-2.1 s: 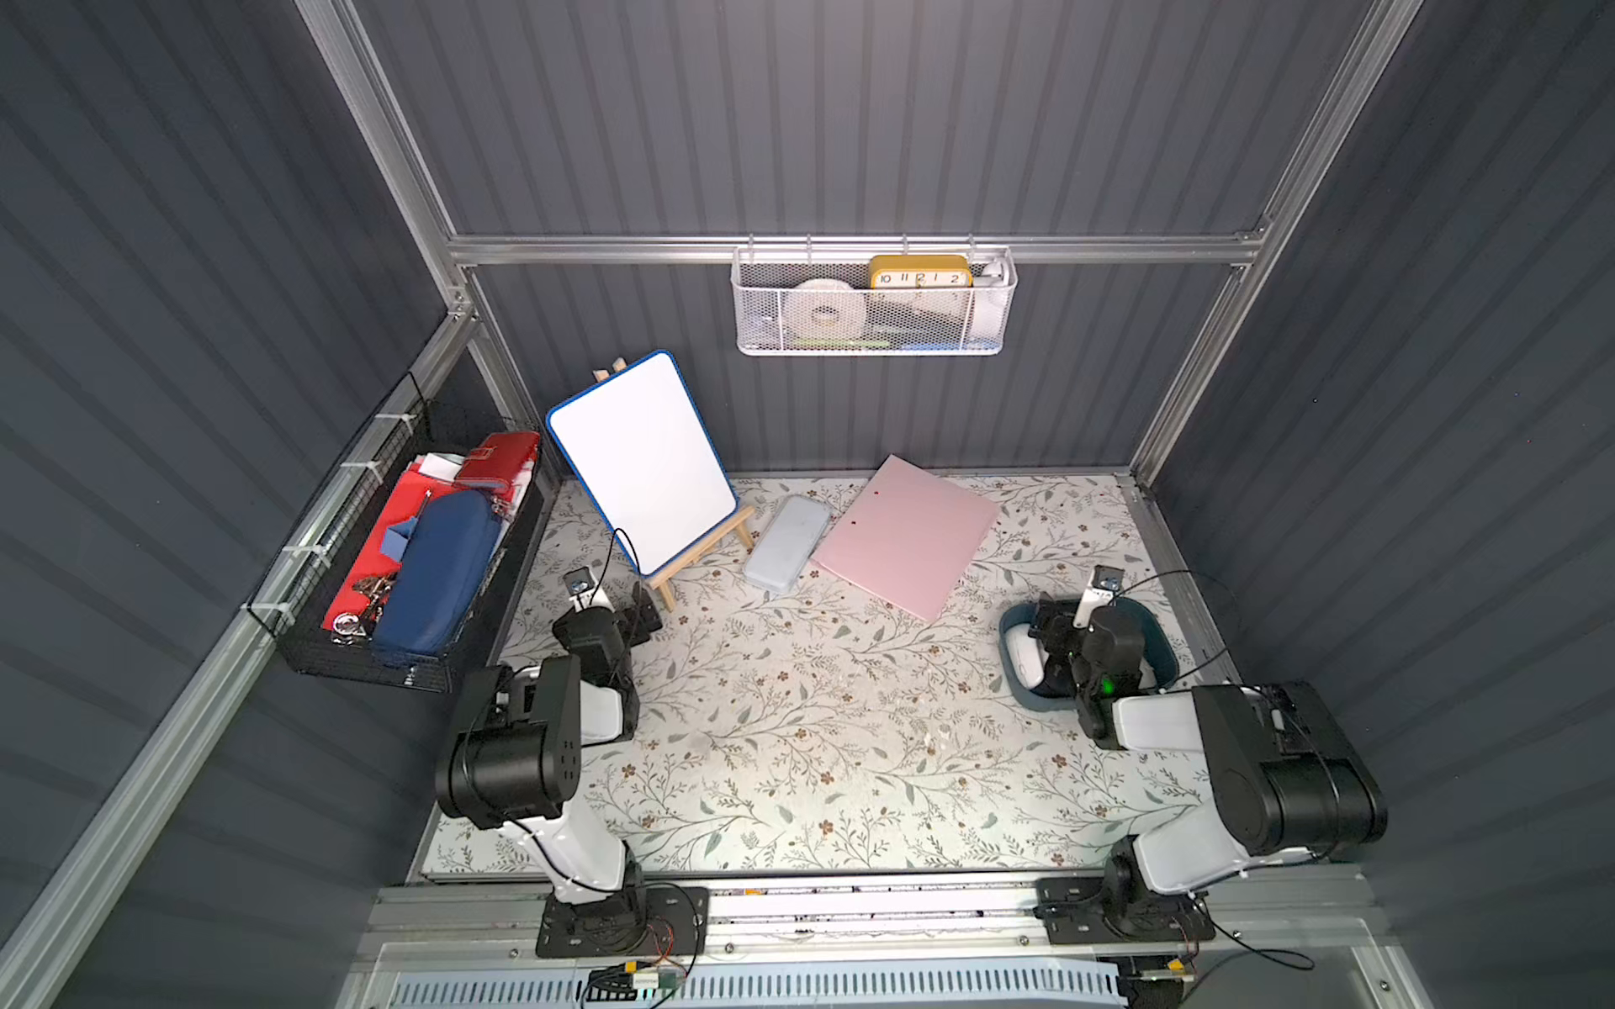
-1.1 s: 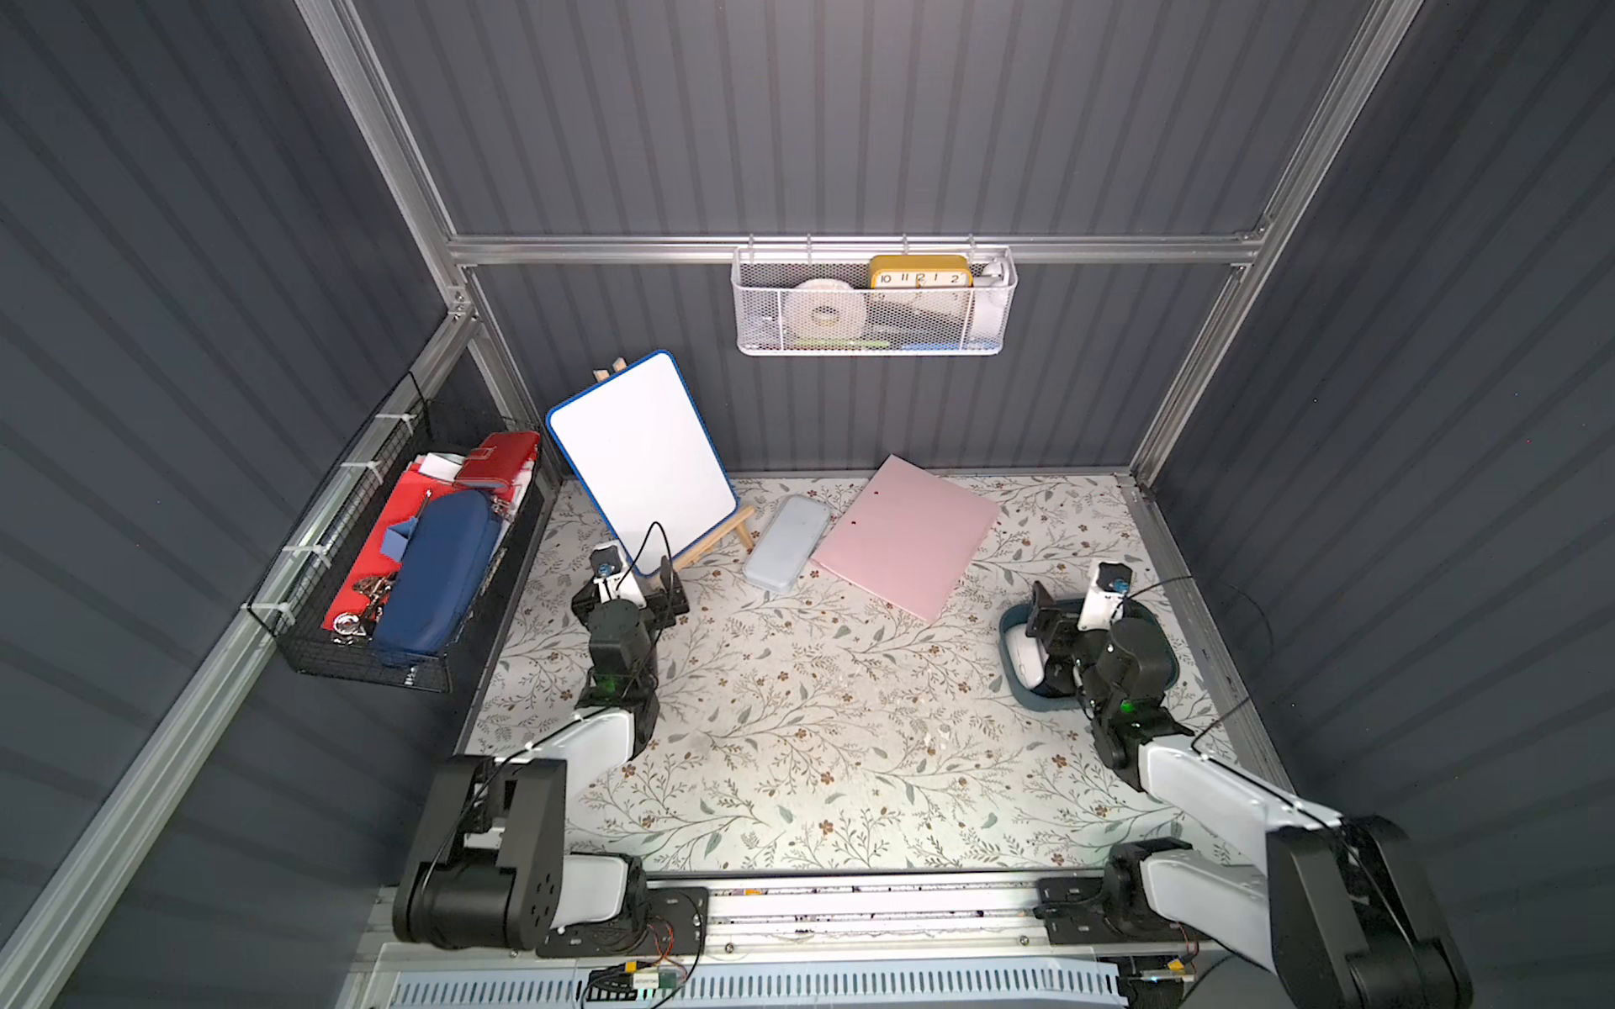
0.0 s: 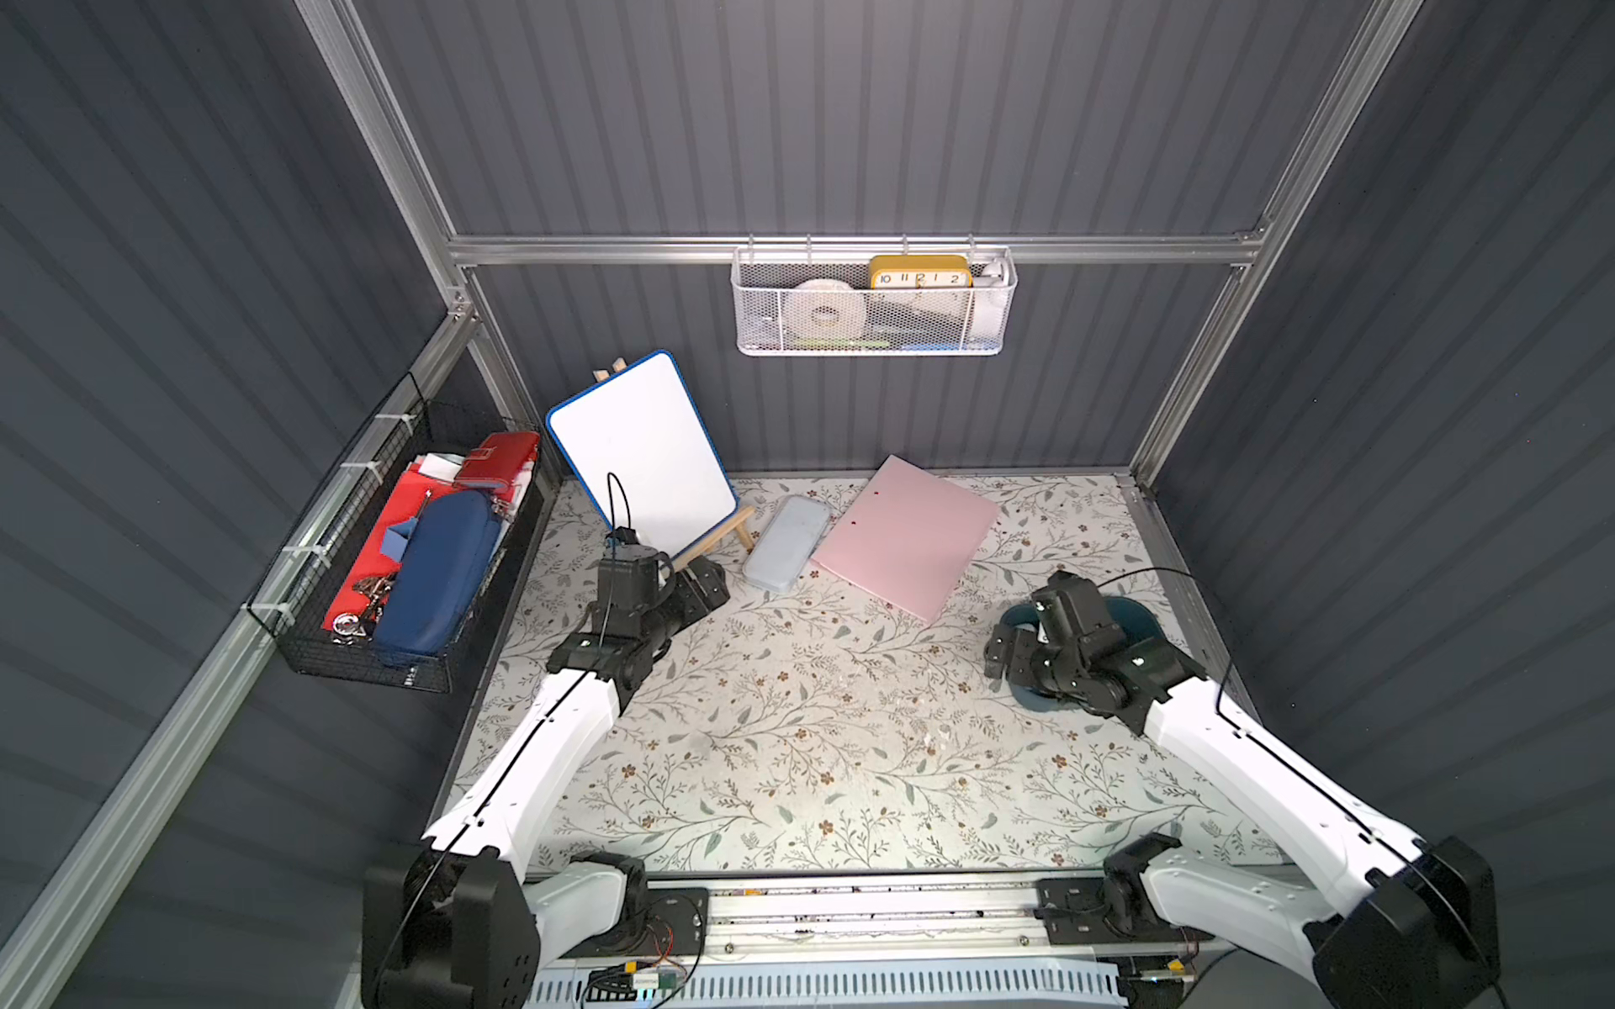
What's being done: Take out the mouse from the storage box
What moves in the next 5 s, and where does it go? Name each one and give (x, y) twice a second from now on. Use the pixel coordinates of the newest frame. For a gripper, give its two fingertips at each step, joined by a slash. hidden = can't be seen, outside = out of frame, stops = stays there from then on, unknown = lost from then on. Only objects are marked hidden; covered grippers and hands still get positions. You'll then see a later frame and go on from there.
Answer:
teal storage box: (1088, 653) (1083, 655) (1047, 666) (986, 686) (984, 684) (983, 683) (959, 680) (907, 669) (866, 662) (860, 661) (840, 648)
chunky black mouse: hidden hidden hidden hidden (964, 668) (962, 668) (937, 665) (885, 655) (846, 649) (840, 648) (823, 633)
grey mouse: hidden hidden hidden hidden (1025, 714) (1023, 714) (999, 707) (945, 693) (904, 682) (898, 681) (878, 671)
long white mouse: hidden hidden hidden hidden (924, 681) (922, 681) (899, 680) (847, 673) (808, 667) (802, 666) (785, 653)
rounded white mouse: hidden hidden hidden hidden (997, 714) (995, 714) (972, 710) (918, 699) (878, 690) (873, 689) (853, 674)
oval black mouse: hidden hidden hidden hidden (1012, 671) (1011, 671) (990, 668) (938, 657) (899, 647) (893, 646) (873, 636)
small black mouse: hidden hidden hidden hidden (956, 709) (955, 709) (931, 705) (877, 694) (838, 687) (833, 686) (813, 674)
robot's left gripper: (668, 600)/(718, 571) (710, 615)/(759, 590) (702, 618)/(753, 592) (693, 631)/(743, 601) (832, 634)/(891, 626) (856, 660)/(915, 662) (827, 669)/(880, 669) (783, 660)/(828, 656) (734, 658)/(785, 642) (776, 649)/(820, 629) (763, 636)/(805, 611)
robot's right gripper: (988, 650)/(1049, 663) (969, 667)/(1027, 674) (910, 686)/(965, 685) (859, 702)/(914, 691) (1027, 648)/(1094, 663) (1025, 662)/(1089, 681) (1016, 669)/(1079, 687) (986, 679)/(1047, 694) (936, 680)/(990, 694) (896, 664)/(942, 680) (870, 656)/(916, 669)

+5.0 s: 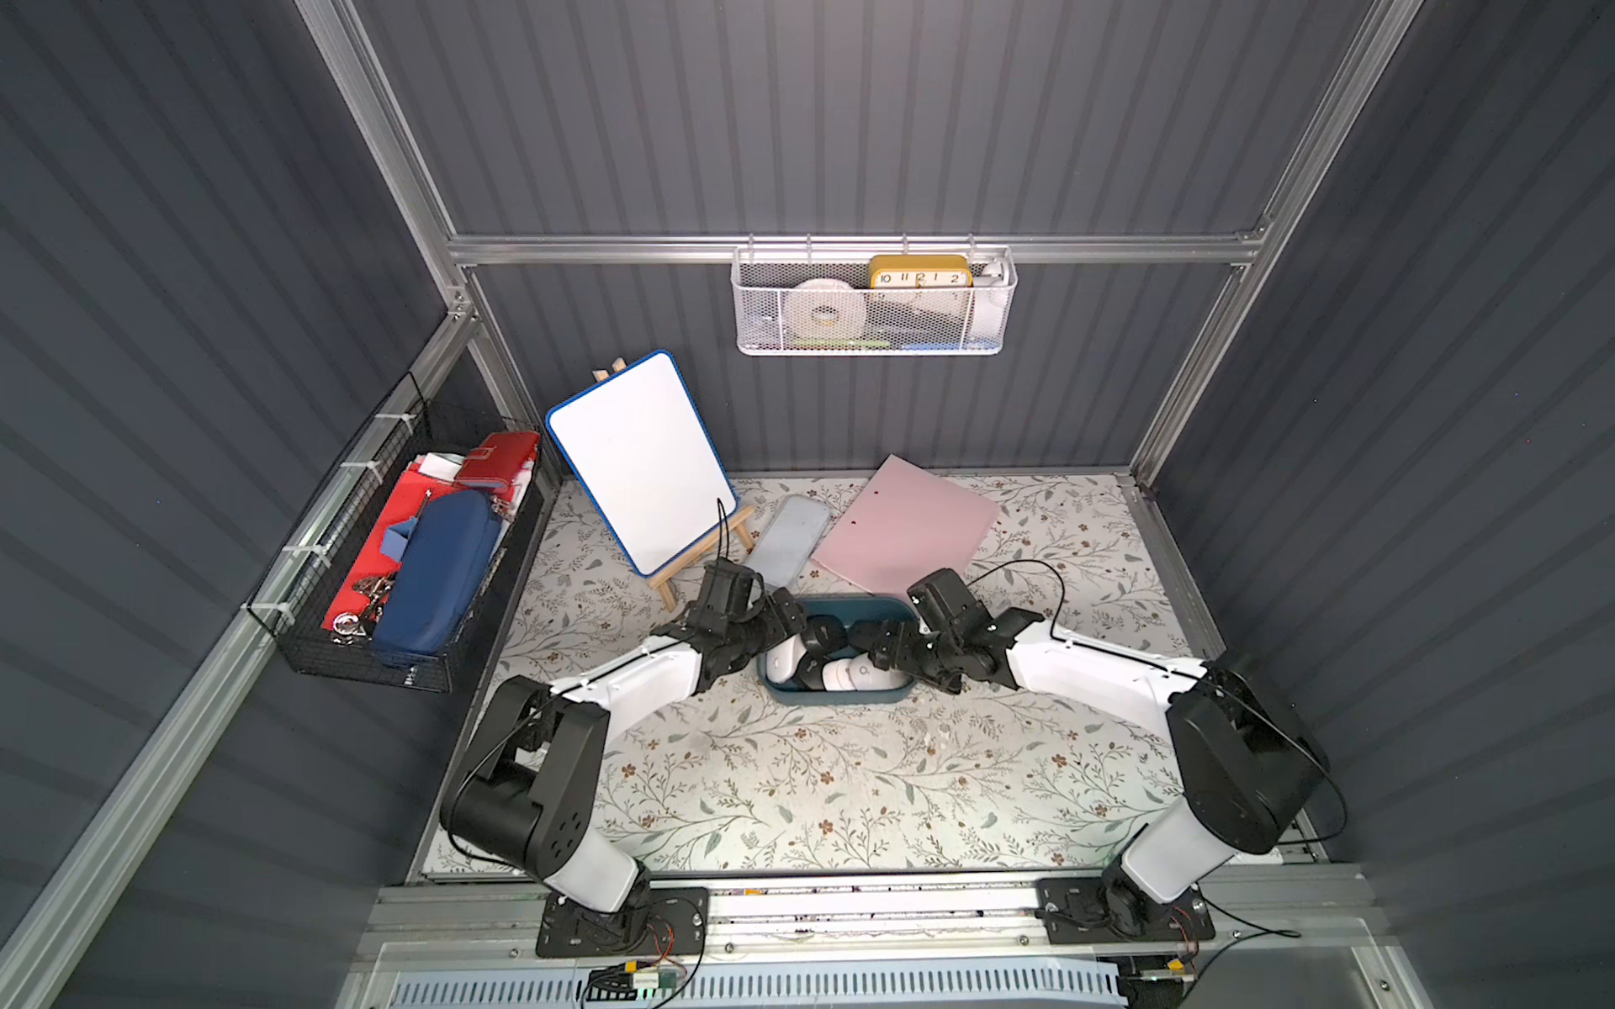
chunky black mouse: (823, 633) (820, 631) (820, 631) (820, 631) hidden hidden hidden hidden (883, 627) (957, 648) (977, 669)
robot's left gripper: (763, 636)/(805, 611) (722, 613)/(777, 592) (787, 607)/(838, 597) (796, 631)/(841, 616) (808, 642)/(843, 630) (817, 633)/(839, 624) (823, 633)/(841, 625) (813, 621)/(830, 614) (880, 630)/(895, 625) (957, 656)/(974, 653) (982, 672)/(1000, 671)
robot's right gripper: (870, 656)/(916, 669) (899, 648)/(951, 658) (936, 656)/(990, 667) (952, 661)/(1007, 670) (954, 665)/(1010, 675) (953, 666)/(1009, 675) (956, 671)/(1013, 681) (969, 664)/(1026, 676) (1021, 650)/(1080, 668) (1065, 662)/(1123, 689) (1075, 673)/(1134, 700)

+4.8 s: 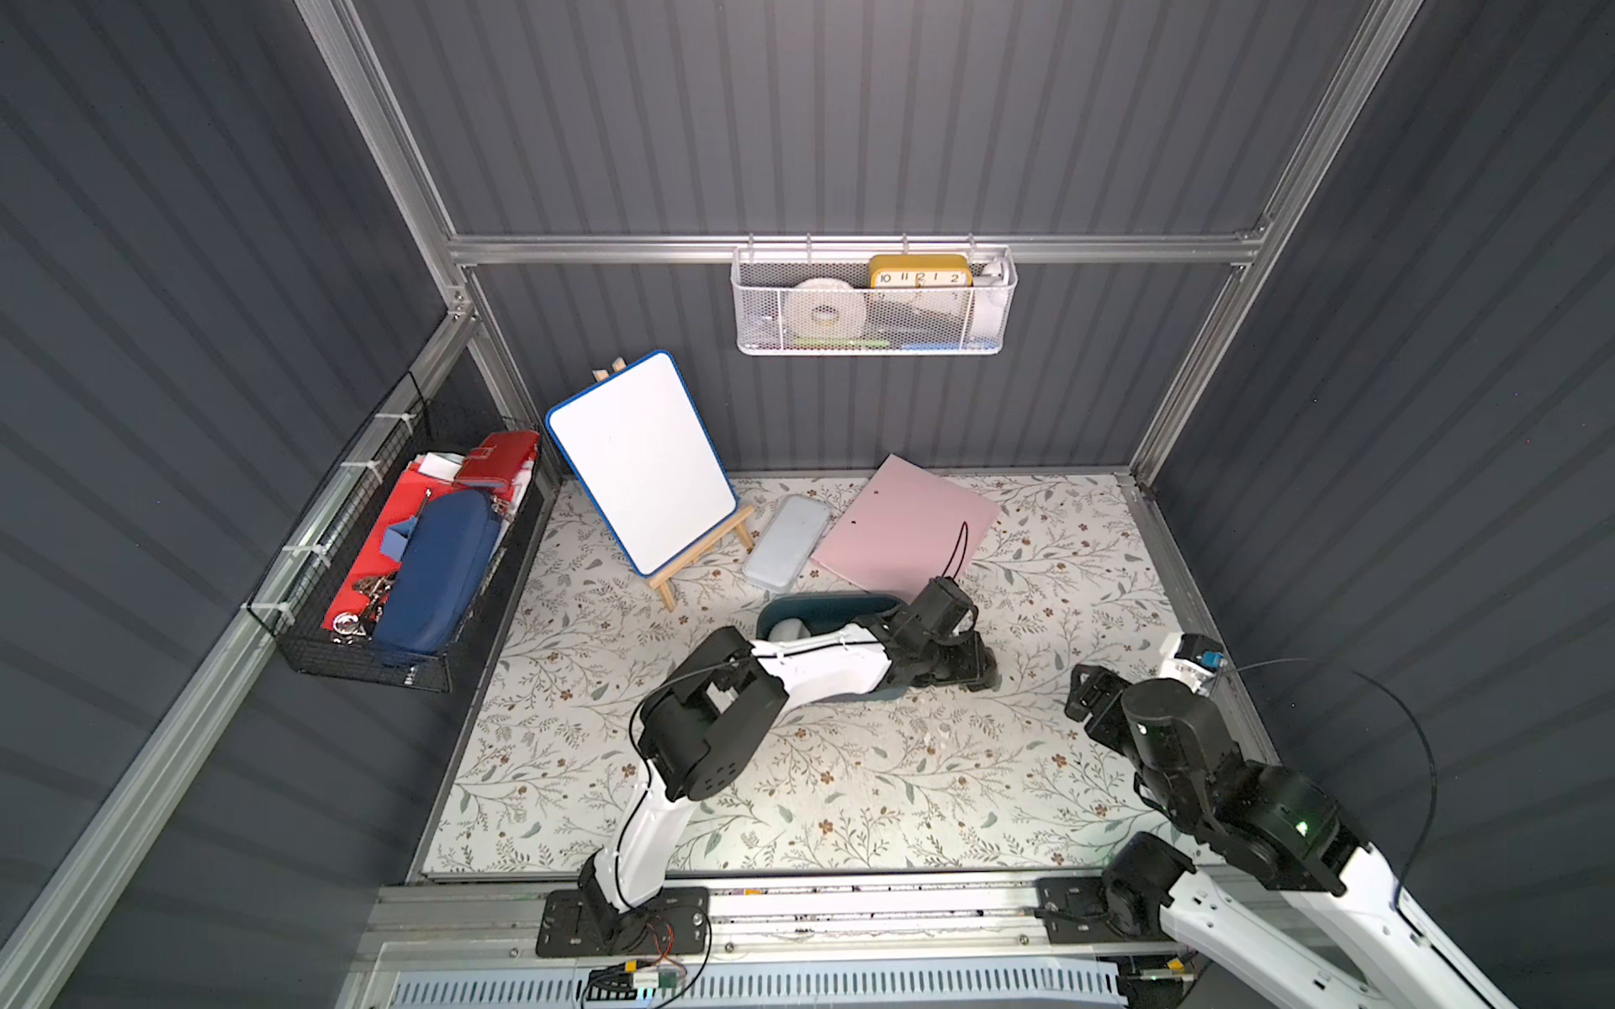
robot's left gripper: (976, 669)/(994, 667) (978, 677)/(1003, 675) (958, 678)/(1002, 676) (947, 632)/(1005, 636) (807, 629)/(866, 626) (838, 662)/(884, 664) (849, 665)/(891, 664) (863, 661)/(898, 659) (872, 663)/(899, 661) (871, 660)/(895, 657) (857, 638)/(880, 633)
robot's right gripper: (1073, 670)/(1132, 697) (1074, 677)/(1133, 704) (1072, 677)/(1130, 705) (1057, 678)/(1117, 703) (994, 670)/(1053, 684) (980, 673)/(1038, 686) (985, 679)/(1043, 692) stops

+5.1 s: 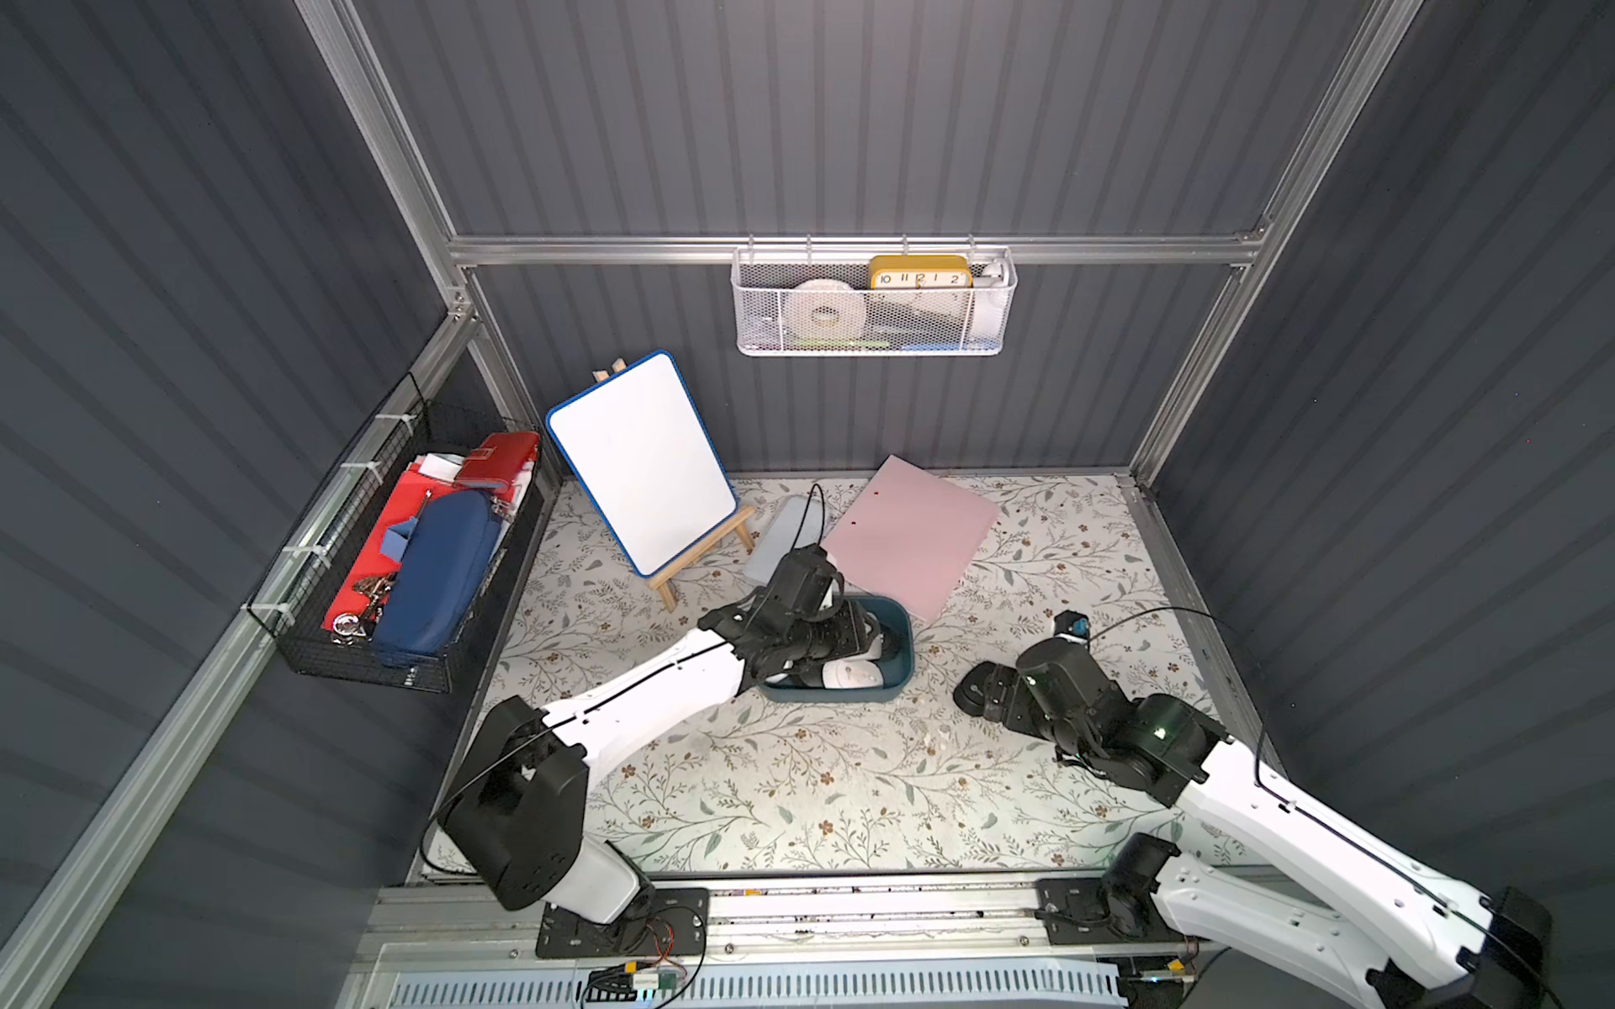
grey mouse: (858, 641) (770, 613) (707, 642) (694, 662) stops
robot's left gripper: (853, 633)/(875, 628) (764, 610)/(781, 598) (696, 644)/(707, 627) (697, 665)/(707, 646) (693, 675)/(708, 644) (658, 699)/(685, 653) (618, 664)/(655, 616) stops
robot's right gripper: (987, 684)/(1045, 697) (986, 684)/(1045, 697) (984, 686)/(1042, 698) (983, 687)/(1041, 700) (976, 691)/(1034, 702) (936, 683)/(996, 685) (864, 667)/(924, 659) (822, 667)/(877, 654) (815, 677)/(866, 663) (838, 678)/(876, 670) (838, 679)/(880, 669)

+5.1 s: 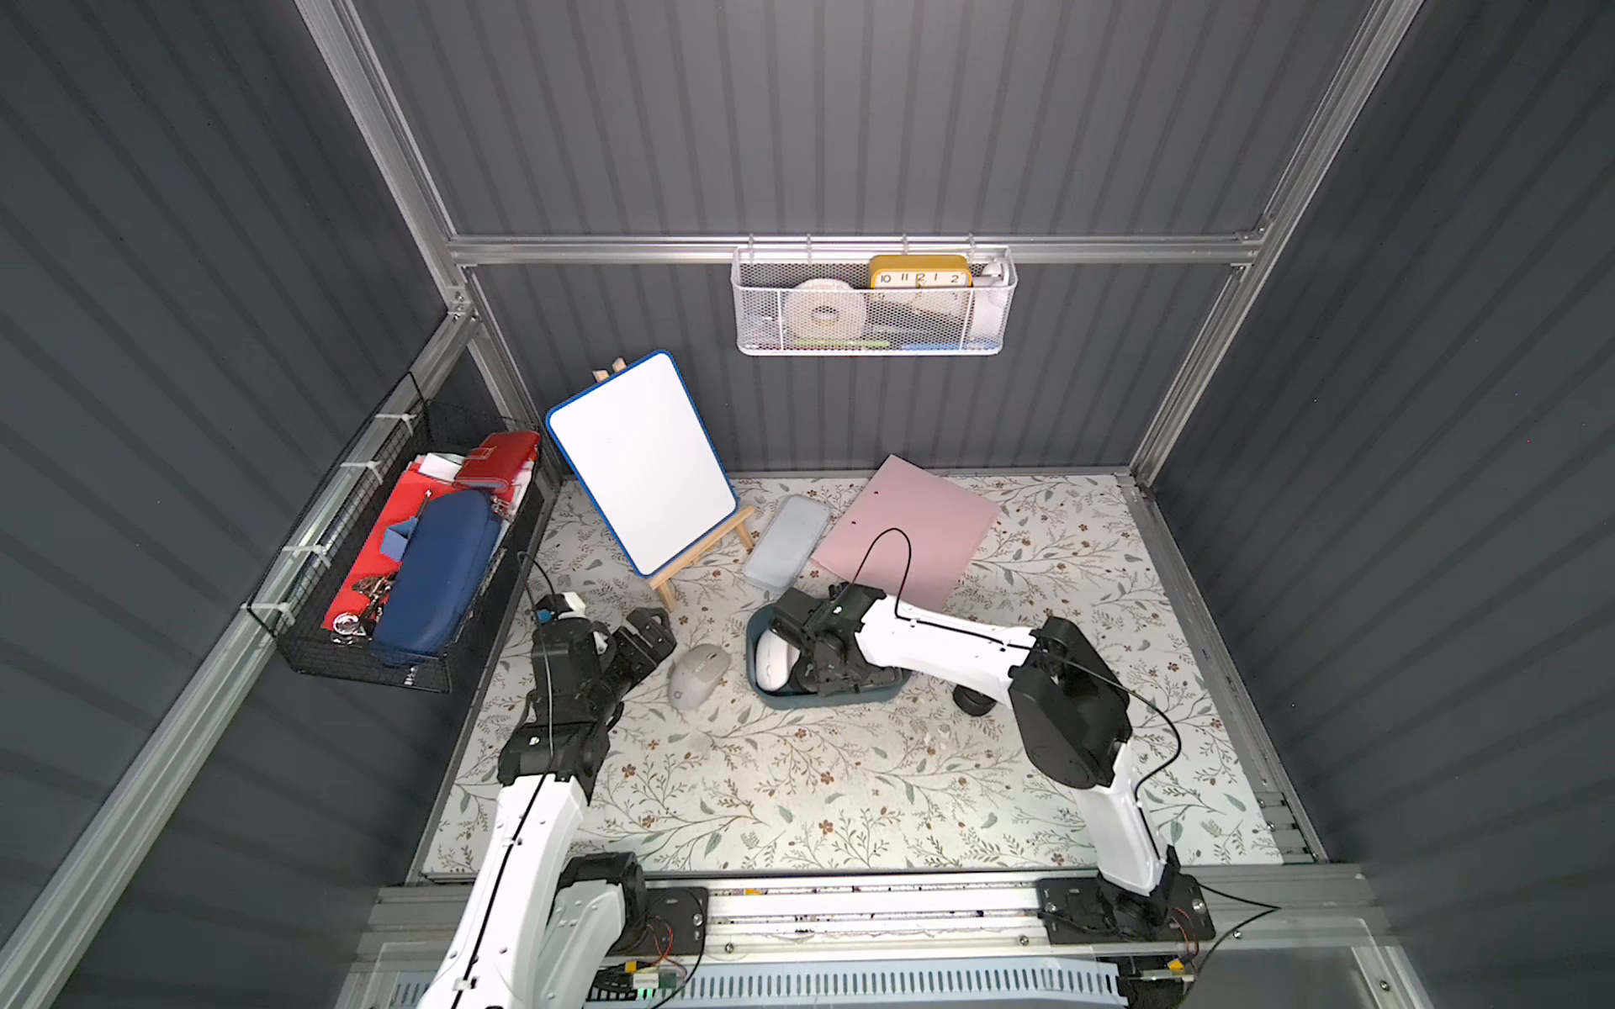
long white mouse: (775, 658) (775, 658) (775, 658) (775, 658) (775, 658) (772, 658) (777, 658) (798, 642) (879, 688) (938, 754) (952, 767)
robot's left gripper: (615, 653)/(661, 615) (615, 653)/(661, 614) (617, 658)/(663, 620) (617, 659)/(663, 620) (617, 659)/(663, 621) (618, 660)/(664, 622) (619, 661)/(665, 623) (619, 661)/(665, 623) (626, 659)/(670, 621) (647, 653)/(688, 616) (669, 651)/(712, 616)
robot's right gripper: (839, 679)/(881, 669) (833, 673)/(876, 661) (786, 645)/(832, 640) (764, 649)/(806, 649) (758, 649)/(795, 651) (758, 645)/(784, 646) (759, 653)/(782, 653) (776, 627)/(796, 627) (863, 674)/(883, 674) (924, 738)/(944, 741) (931, 751)/(951, 756)

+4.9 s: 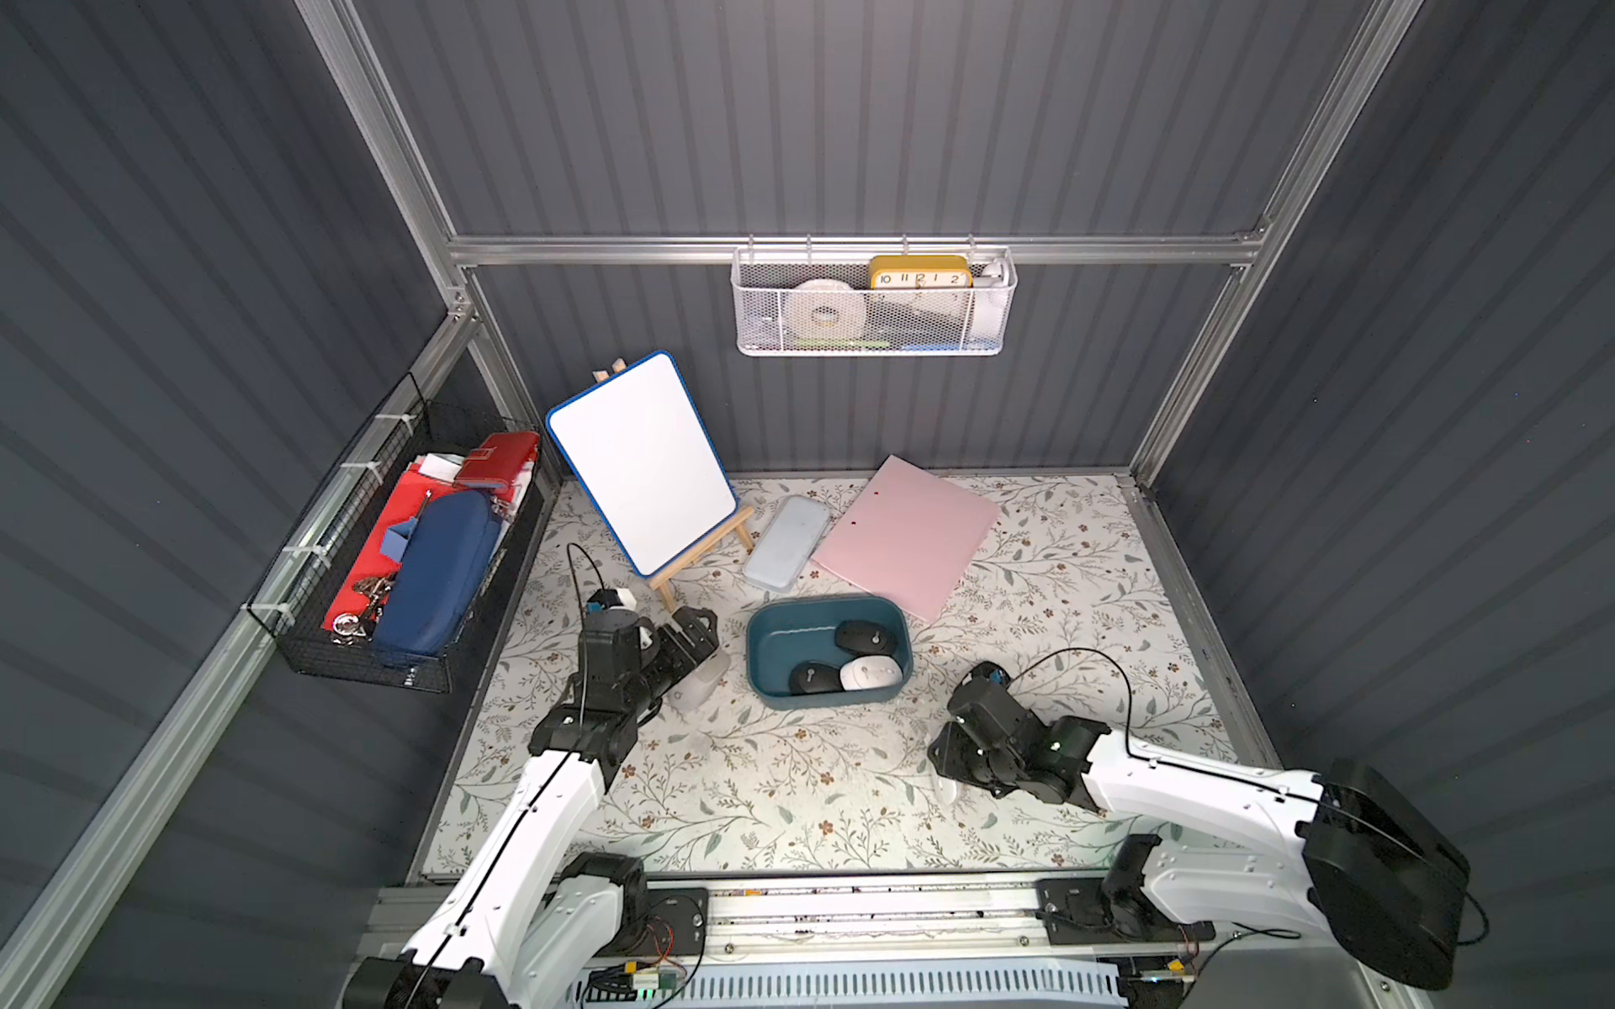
robot's left gripper: (668, 652)/(711, 617) (673, 643)/(716, 607) (710, 625)/(758, 597) (819, 628)/(879, 622) (838, 662)/(885, 665) (838, 661)/(889, 677) (847, 653)/(889, 670) (839, 651)/(883, 668) (821, 632)/(872, 638) (822, 640)/(873, 632) (802, 633)/(857, 629)
robot's right gripper: (932, 751)/(951, 756) (937, 746)/(966, 756) (959, 740)/(1010, 756) (972, 710)/(1027, 720) (980, 719)/(1035, 729) (970, 722)/(1024, 732) (969, 722)/(1023, 731) (969, 723)/(1022, 732) (968, 724)/(1021, 733) (966, 721)/(1020, 727) (919, 669)/(971, 660)

